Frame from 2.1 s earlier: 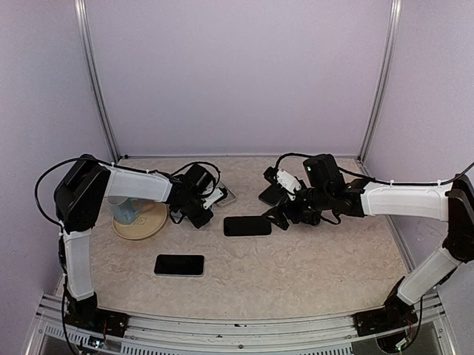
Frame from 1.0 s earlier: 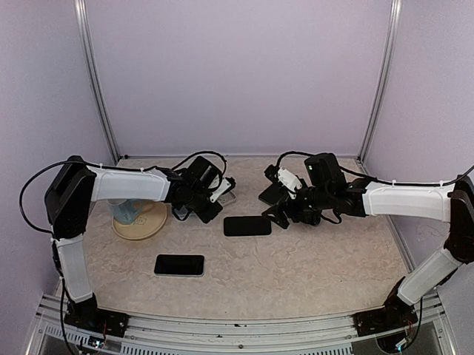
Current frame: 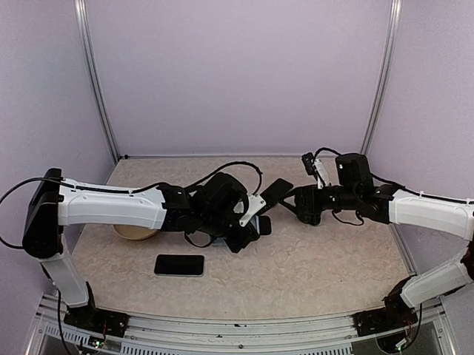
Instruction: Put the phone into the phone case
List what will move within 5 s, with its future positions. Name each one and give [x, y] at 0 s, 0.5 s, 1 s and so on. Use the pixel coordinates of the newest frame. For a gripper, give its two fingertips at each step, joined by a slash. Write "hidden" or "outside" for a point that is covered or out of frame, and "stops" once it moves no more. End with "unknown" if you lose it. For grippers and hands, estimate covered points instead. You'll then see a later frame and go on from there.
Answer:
light blue phone case: [236, 230] [258, 248] [269, 261] stops
black phone with silver edge: [179, 265] [179, 265] [179, 265] [179, 265] [179, 265] [179, 265] [179, 265] [181, 264] [185, 263] [189, 261] [197, 246]
robot's left gripper: [257, 237]/[257, 237] [284, 265]/[284, 265] [294, 261]/[300, 267] [262, 237]/[278, 249] [203, 214]/[227, 221] [155, 211]/[180, 208] [141, 213]/[166, 205] [140, 215]/[165, 207] [138, 213]/[162, 204] [141, 217]/[166, 208] [154, 221]/[176, 213]
robot's right gripper: [280, 199]/[300, 195] [305, 188]/[329, 188] [309, 188]/[333, 187] [298, 195]/[320, 186] [245, 222]/[259, 199] [207, 247]/[212, 218] [192, 274]/[193, 245] [194, 280]/[196, 252] [191, 276]/[193, 256] [199, 276]/[201, 255] [211, 260]/[214, 236]

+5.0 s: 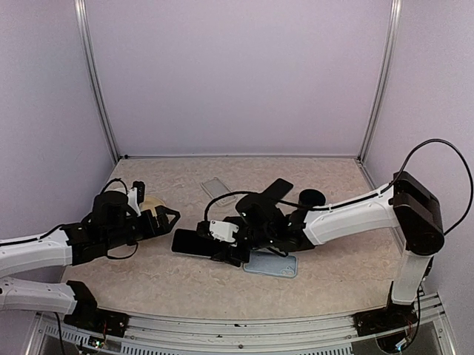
black phone with silver edge: [198, 244] [211, 235] [212, 233] [213, 230] [214, 229] [219, 230] [234, 241] [250, 246] [260, 250] [264, 252] [266, 254]
robot's left gripper: [157, 221]/[179, 214] [183, 227]/[199, 222] [204, 227]/[210, 223] [208, 229]/[210, 228] [209, 228]/[210, 227] [210, 228]/[211, 228] [226, 239]/[227, 239] [246, 243]/[247, 243] [257, 250]/[258, 250] [261, 250]/[262, 249] [263, 251]/[264, 250]
robot's right gripper: [213, 257]/[216, 233] [227, 249]/[232, 223] [228, 248]/[233, 222] [228, 247]/[233, 221] [229, 247]/[234, 219] [235, 225]/[254, 195] [257, 223]/[280, 211] [277, 240]/[301, 235] [285, 253]/[310, 252] [284, 256]/[309, 255] [282, 259]/[306, 258]

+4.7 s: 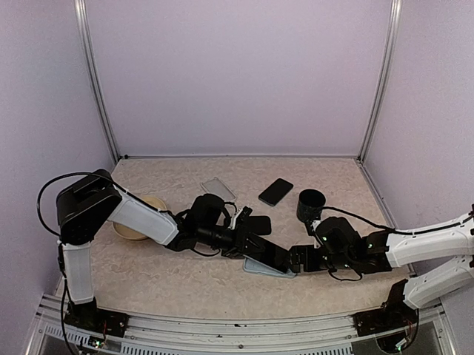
robot's right gripper: [283, 258]/[308, 256] [280, 259]/[305, 258] [278, 264]/[302, 263] [276, 267]/[298, 265] [273, 267]/[295, 264] [271, 267]/[293, 264] [269, 267]/[291, 263] stops

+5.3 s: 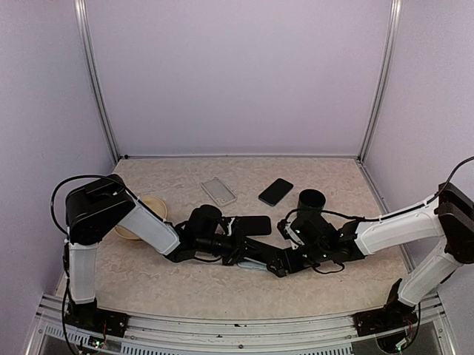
light blue phone case: [264, 260] [263, 258] [263, 254] [264, 250] [267, 248] [267, 247] [268, 246] [269, 246] [269, 245] [272, 241] [277, 236]
black phone with silver edge: [263, 253] [262, 251] [262, 247] [264, 243] [266, 241] [267, 240] [268, 240] [269, 240] [269, 240] [272, 238] [277, 234]
robot's left gripper: [261, 254]/[262, 252] [258, 253]/[259, 251] [257, 247]/[258, 245] [259, 242]/[259, 241] [260, 240]/[261, 239] [261, 240]/[262, 239] [264, 238]/[264, 237] [265, 238]/[265, 237] [264, 242]/[265, 239] [261, 239]/[264, 233] [252, 232]/[256, 225]
robot's right gripper: [267, 267]/[290, 260] [266, 264]/[290, 257] [274, 254]/[296, 251] [265, 251]/[284, 251] [268, 244]/[281, 248] [269, 244]/[279, 249] [269, 243]/[275, 248] [271, 243]/[275, 247] [272, 243]/[274, 246] [274, 241]/[275, 243] [280, 237]/[281, 238]

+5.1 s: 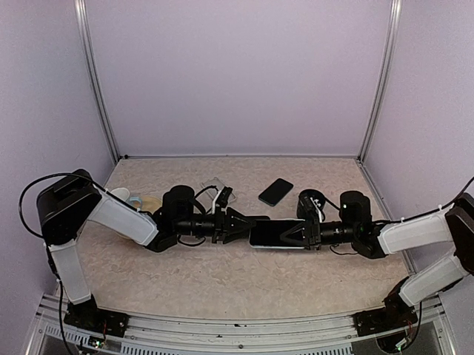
light blue phone case: [278, 234] [280, 236] [280, 241] [280, 243] [280, 244] [279, 246] [278, 247] [278, 244] [279, 238] [280, 231] [280, 230]
black phone with silver edge: [278, 233] [280, 236] [280, 240] [280, 242] [280, 244] [279, 246] [278, 247] [278, 244] [279, 238] [280, 231] [280, 230]
robot's left gripper: [249, 231]/[254, 224] [247, 233]/[253, 226] [253, 232]/[255, 227] [256, 239]/[257, 236] [257, 240]/[257, 240] [257, 241]/[257, 241] [254, 239]/[255, 240] [251, 235]/[253, 237] [251, 232]/[255, 234] [253, 237]/[256, 239] [254, 239]/[255, 240]
robot's right gripper: [281, 237]/[282, 237] [284, 239]/[285, 239] [285, 246]/[285, 245] [286, 246]/[286, 245] [287, 247]/[286, 247] [285, 243]/[285, 239] [285, 241]/[285, 240] [285, 240]/[285, 239] [287, 233]/[287, 232] [287, 225]/[287, 224] [287, 225]/[288, 224]

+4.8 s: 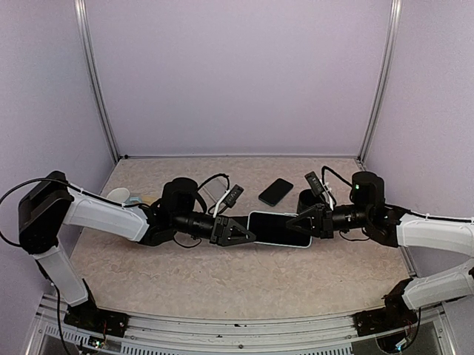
light blue phone case: [279, 229] [280, 230] [278, 233] [277, 236] [273, 241] [270, 246] stops
black phone with silver edge: [279, 229] [280, 230] [278, 233] [277, 236] [273, 240] [270, 245] stops
robot's right gripper: [287, 224]/[287, 223] [288, 225]/[288, 224] [285, 227]/[285, 227] [285, 230]/[285, 230] [289, 231]/[292, 215] [283, 238]/[292, 212] [276, 255]/[281, 221] [271, 267]/[275, 232] [269, 268]/[275, 231] [270, 260]/[276, 231] [270, 262]/[276, 232]

